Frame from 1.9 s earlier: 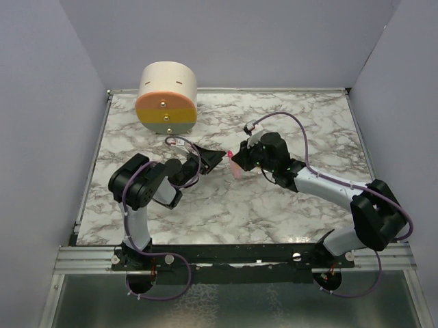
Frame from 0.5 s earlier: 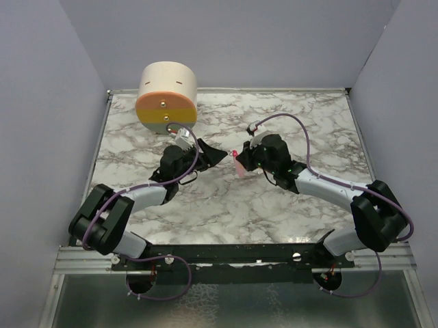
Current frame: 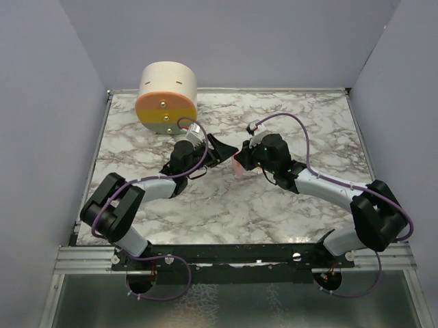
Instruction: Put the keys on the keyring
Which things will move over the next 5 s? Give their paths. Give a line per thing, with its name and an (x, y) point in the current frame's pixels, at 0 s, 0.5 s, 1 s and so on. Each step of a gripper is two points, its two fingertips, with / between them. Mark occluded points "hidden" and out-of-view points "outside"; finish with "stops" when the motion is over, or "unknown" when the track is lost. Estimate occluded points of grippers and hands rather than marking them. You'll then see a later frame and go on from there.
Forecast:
keyring with pink strap: (236, 163) (235, 163) (233, 163) (230, 161) (229, 169) (231, 170) (232, 171) (232, 170) (234, 169) (238, 175) (240, 174)
robot's left gripper: (229, 153)/(237, 149) (231, 152)/(239, 148) (235, 150)/(236, 149) (230, 148)/(231, 148) (232, 159)/(233, 159) (235, 163)/(235, 163) (239, 163)/(239, 163) (239, 162)/(239, 163) (241, 162)/(241, 162) (246, 167)/(246, 167) (247, 167)/(247, 167)
robot's right gripper: (235, 156)/(235, 156) (233, 156)/(233, 156) (232, 156)/(232, 155) (233, 157)/(244, 151) (242, 155)/(254, 151) (240, 158)/(248, 155) (236, 160)/(241, 158) (236, 159)/(239, 158) (237, 155)/(240, 155) (240, 150)/(244, 150) (247, 150)/(252, 150)

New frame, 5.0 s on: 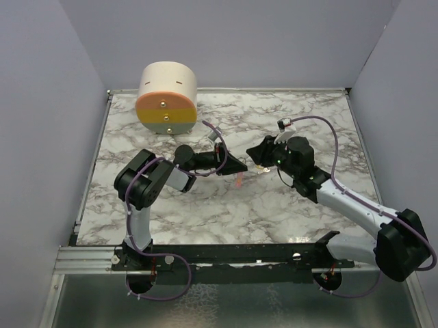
keyring with pink strap: (240, 174) (241, 173) (243, 171) (243, 169) (243, 168) (243, 166) (240, 163) (239, 159) (241, 161) (238, 163) (232, 156)
robot's left gripper: (247, 167)/(247, 167) (248, 165)/(248, 165) (249, 162)/(249, 162) (248, 161)/(248, 162) (247, 161)/(248, 163) (245, 162)/(245, 162) (240, 158)/(240, 158) (239, 155)/(239, 155) (232, 155)/(233, 156) (224, 154)/(228, 157) (217, 149)/(226, 153)
robot's right gripper: (248, 150)/(252, 149) (247, 152)/(251, 151) (245, 156)/(249, 155) (244, 155)/(245, 154) (249, 152)/(249, 152) (253, 150)/(254, 149) (253, 152)/(254, 152) (252, 150)/(253, 150) (251, 151)/(251, 151) (244, 153)/(245, 152) (235, 141)/(236, 141)

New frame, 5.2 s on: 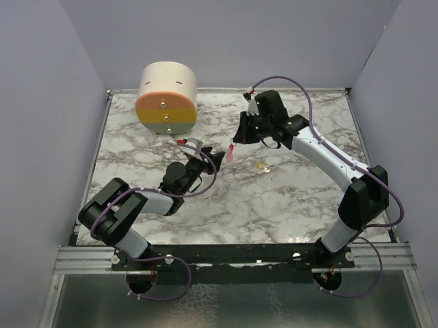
keyring with pink strap: (230, 152) (232, 150) (232, 149) (232, 147) (234, 146) (237, 145) (239, 144) (237, 144) (237, 146) stops
robot's left gripper: (213, 147)/(223, 151) (215, 140)/(228, 145) (217, 141)/(233, 149) (216, 142)/(237, 152) (218, 142)/(240, 153) (216, 135)/(234, 146) (225, 141)/(242, 153) (221, 134)/(238, 142) (225, 134)/(242, 143) (233, 138)/(238, 141) (237, 148)/(237, 148)
robot's right gripper: (234, 140)/(234, 140) (235, 139)/(235, 139) (237, 138)/(238, 138) (237, 135)/(237, 135) (236, 138)/(237, 138) (241, 136)/(241, 136) (241, 134)/(242, 134) (241, 135)/(242, 135) (241, 138)/(242, 138) (241, 140)/(242, 140) (243, 143)/(243, 143)

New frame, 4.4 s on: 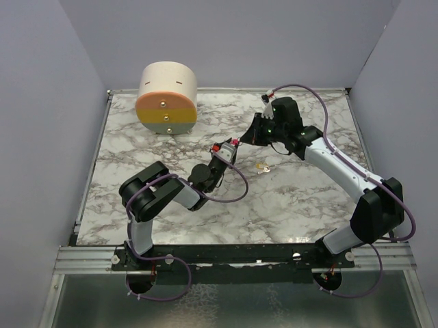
keyring with pink strap: (233, 146) (235, 148) (237, 150) (237, 151) (236, 152) (236, 153) (236, 149) (235, 148) (234, 150) (238, 152) (237, 155)
robot's left gripper: (232, 138)/(238, 141) (237, 147)/(237, 147) (235, 147)/(240, 151) (238, 145)/(243, 149) (240, 150)/(240, 150) (237, 150)/(237, 151) (237, 144)/(237, 144) (235, 147)/(235, 147) (234, 148)/(234, 149) (238, 150)/(238, 150) (237, 152)/(237, 152)
robot's right gripper: (241, 140)/(242, 140) (242, 142)/(243, 142) (243, 145)/(244, 145) (243, 146)/(244, 146) (243, 147)/(244, 147) (244, 148)/(245, 148) (244, 151)/(249, 150) (252, 148)/(258, 148) (255, 151)/(260, 150) (258, 150)/(260, 149) (258, 152)/(265, 151)

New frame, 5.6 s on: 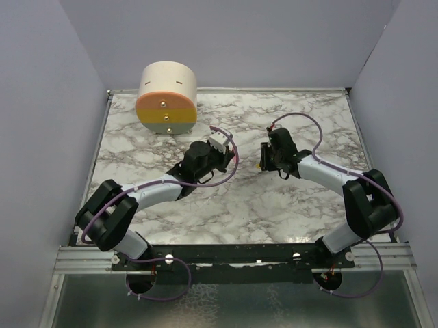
key with yellow tag: (263, 168) (263, 168) (263, 168) (264, 170) (266, 174) (266, 175) hidden hidden hidden (268, 175) (273, 176)
robot's right gripper: (261, 164)/(267, 164) (261, 164)/(267, 163) (260, 162)/(265, 161) (263, 164)/(268, 164) (267, 169)/(272, 169) (267, 166)/(273, 166) (259, 175)/(266, 174) (254, 181)/(261, 179) (251, 175)/(259, 174) (257, 171)/(264, 171) (264, 168)/(271, 169)

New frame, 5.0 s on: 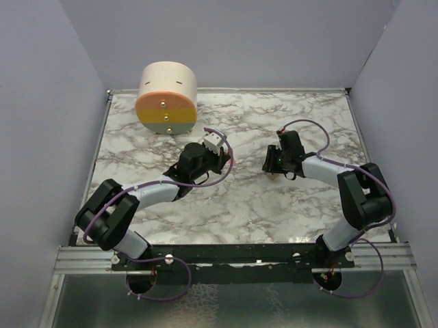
keyring with pink strap: (231, 160) (231, 160) (232, 161) (232, 161) (232, 161) (232, 161) (232, 161) (231, 161) (231, 161) (235, 161) (240, 161)
key with yellow tag: (274, 176) (276, 176) (276, 176) (276, 176) hidden hidden (276, 176) (275, 177) (274, 172) (268, 167) (263, 164)
robot's left gripper: (230, 156)/(230, 156) (230, 156)/(231, 157) (230, 157)/(231, 157) (231, 157)/(232, 157) (231, 157)/(231, 158) (231, 158)/(231, 158) (230, 157)/(231, 157) (230, 158)/(230, 158) (230, 157)/(230, 158) (233, 157)/(233, 158) (240, 161)/(240, 161)
robot's right gripper: (264, 168)/(272, 169) (270, 164)/(278, 165) (275, 172)/(281, 173) (274, 174)/(280, 175) (273, 177)/(278, 178) (273, 178)/(277, 179) (273, 175)/(277, 176) (274, 175)/(276, 175) (276, 171)/(276, 171) (274, 156)/(275, 155) (263, 158)/(263, 158)

